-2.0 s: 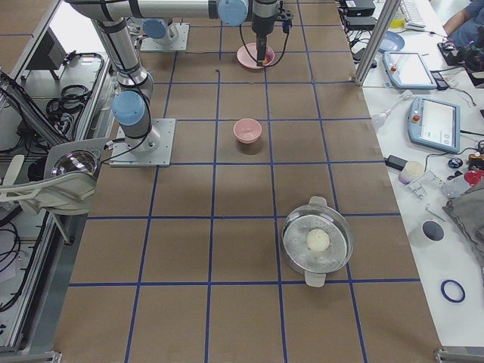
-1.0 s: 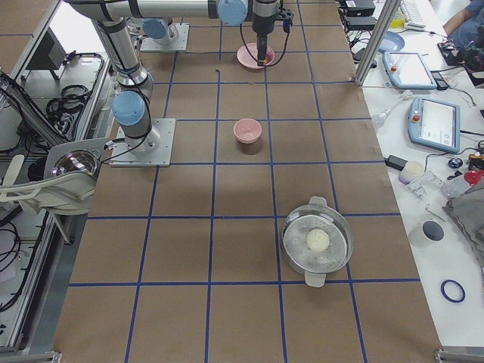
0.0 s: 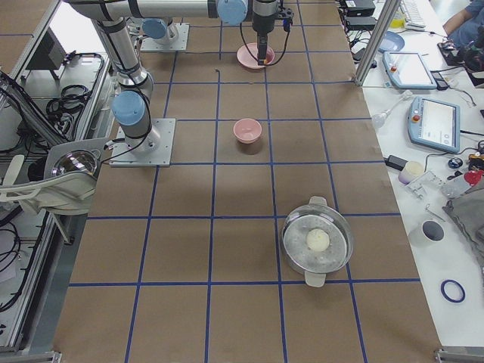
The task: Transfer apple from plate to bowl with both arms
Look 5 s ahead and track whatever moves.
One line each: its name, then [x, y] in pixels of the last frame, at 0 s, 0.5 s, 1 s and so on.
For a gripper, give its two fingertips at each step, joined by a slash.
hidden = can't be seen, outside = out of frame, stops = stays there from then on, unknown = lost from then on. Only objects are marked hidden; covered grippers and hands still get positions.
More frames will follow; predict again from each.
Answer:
small pink bowl: [247, 131] [247, 131] [247, 131] [247, 131] [247, 131] [247, 131] [247, 131] [247, 131] [248, 131] [249, 130] [249, 118]
robot's left gripper: outside outside outside outside outside/[268, 1] [267, 17]/[268, 27] [266, 36]/[266, 47] [268, 46]/[268, 56] [265, 51]/[265, 61] [266, 53]/[265, 61] [269, 44]/[267, 53]
robot's right gripper: [260, 50]/[261, 65] [261, 49]/[261, 64] [261, 49]/[261, 64] [261, 50]/[261, 65] [262, 54]/[262, 69] [266, 80]/[263, 96] [256, 110]/[256, 127] [247, 131]/[250, 149] [248, 136]/[248, 152] [247, 140]/[246, 144] [246, 130]/[246, 131]

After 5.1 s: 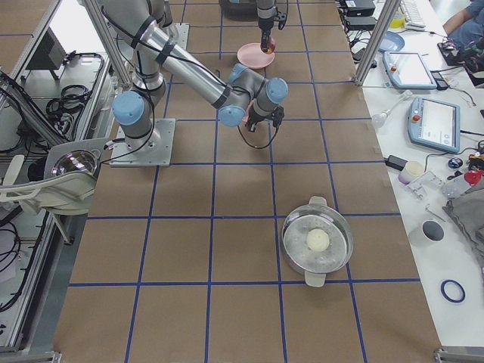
red apple: [268, 45] [268, 39] [268, 38] hidden hidden hidden hidden [249, 87] [247, 91] stops
small pink bowl: [249, 116] [247, 92] [247, 90] [247, 94] stops
robot's left gripper: [269, 42]/[267, 51] [268, 37]/[266, 46] [267, 40]/[266, 49] [262, 48]/[262, 57] [258, 54]/[258, 62] [254, 65]/[255, 73] [252, 77]/[252, 86] [251, 82]/[250, 92] [250, 79]/[250, 90] [253, 62]/[253, 73] [263, 22]/[264, 33]
robot's right gripper: [247, 125]/[247, 126] [248, 102]/[248, 102] [248, 101]/[248, 102] [246, 103]/[247, 105] [252, 99]/[253, 111] [262, 95]/[263, 112] [265, 77]/[266, 94] [265, 74]/[266, 90] [265, 74]/[265, 91] [265, 73]/[266, 90] [265, 69]/[265, 86]

